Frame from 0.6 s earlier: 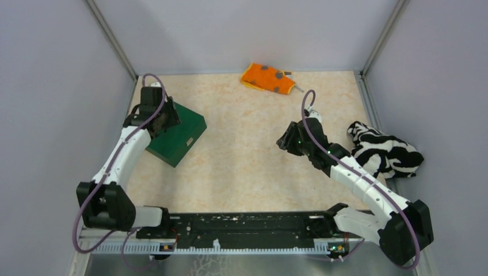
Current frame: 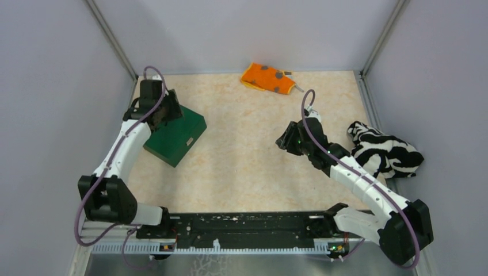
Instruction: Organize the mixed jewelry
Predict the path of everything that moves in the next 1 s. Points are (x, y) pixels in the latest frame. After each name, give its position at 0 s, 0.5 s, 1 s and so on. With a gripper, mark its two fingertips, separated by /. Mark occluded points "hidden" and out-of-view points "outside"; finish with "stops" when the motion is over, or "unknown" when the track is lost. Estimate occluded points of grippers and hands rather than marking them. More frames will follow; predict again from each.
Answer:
robot's left gripper: (169, 116)/(182, 112) (150, 56)/(173, 54) (156, 56)/(179, 56)
robot's right gripper: (277, 141)/(285, 144) (298, 93)/(322, 100) (360, 98)/(384, 113)

